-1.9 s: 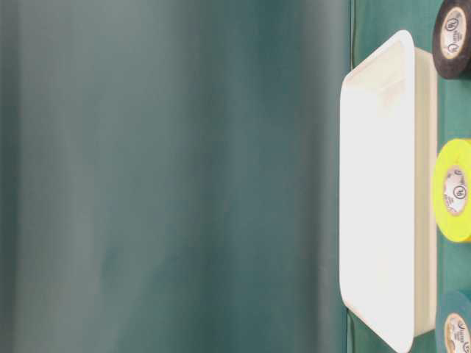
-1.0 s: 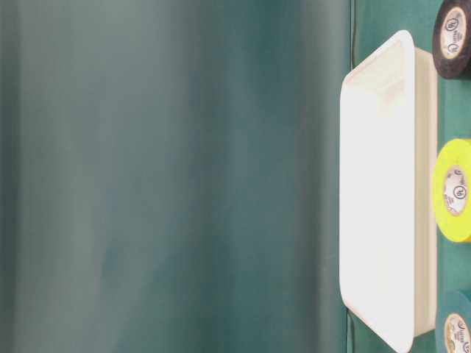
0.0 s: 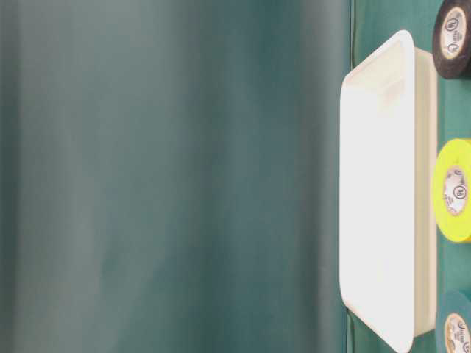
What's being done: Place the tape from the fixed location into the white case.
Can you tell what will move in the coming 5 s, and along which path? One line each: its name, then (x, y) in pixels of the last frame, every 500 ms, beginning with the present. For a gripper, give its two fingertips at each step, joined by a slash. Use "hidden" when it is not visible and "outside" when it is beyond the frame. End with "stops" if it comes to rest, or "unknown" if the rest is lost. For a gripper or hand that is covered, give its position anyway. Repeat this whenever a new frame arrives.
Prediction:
black robot gripper: outside outside outside outside (51, 350)/(93, 317) (18, 121)/(63, 111) outside outside outside outside outside

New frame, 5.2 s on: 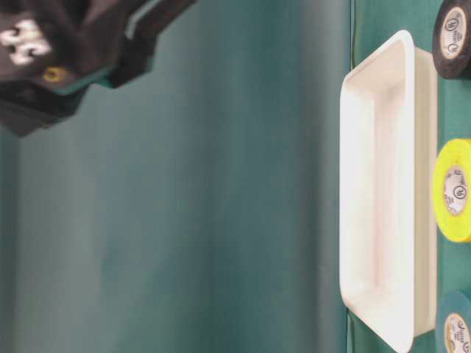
white tape roll: hidden hidden hidden hidden hidden hidden hidden hidden hidden (331, 12) (187, 8)

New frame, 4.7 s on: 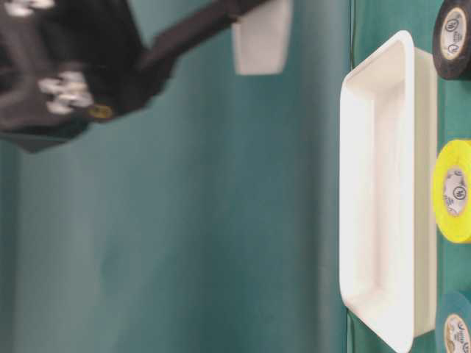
white tape roll: (262, 13) (133, 4) (112, 6) (92, 7) (91, 7) (105, 27) (145, 82) (174, 152) (180, 178) (227, 186) (275, 194)
black robot gripper: outside outside outside outside outside (121, 19)/(127, 48) (155, 71)/(156, 85) (184, 141)/(183, 152) (191, 167)/(189, 176) (241, 176)/(237, 184) (291, 184)/(286, 192)

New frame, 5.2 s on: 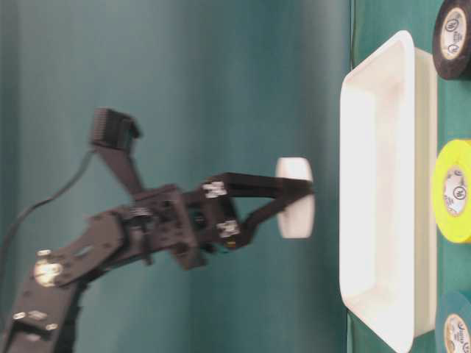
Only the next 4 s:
white tape roll: (295, 197) (362, 203) (379, 206) (389, 204) stops
black robot gripper: (313, 188)/(307, 195) (384, 193)/(375, 198) (402, 196)/(393, 200) (404, 187)/(385, 198) (404, 189)/(383, 198) (371, 196)/(355, 201) (315, 203)/(307, 206) (285, 206)/(279, 209) (278, 207)/(273, 210)

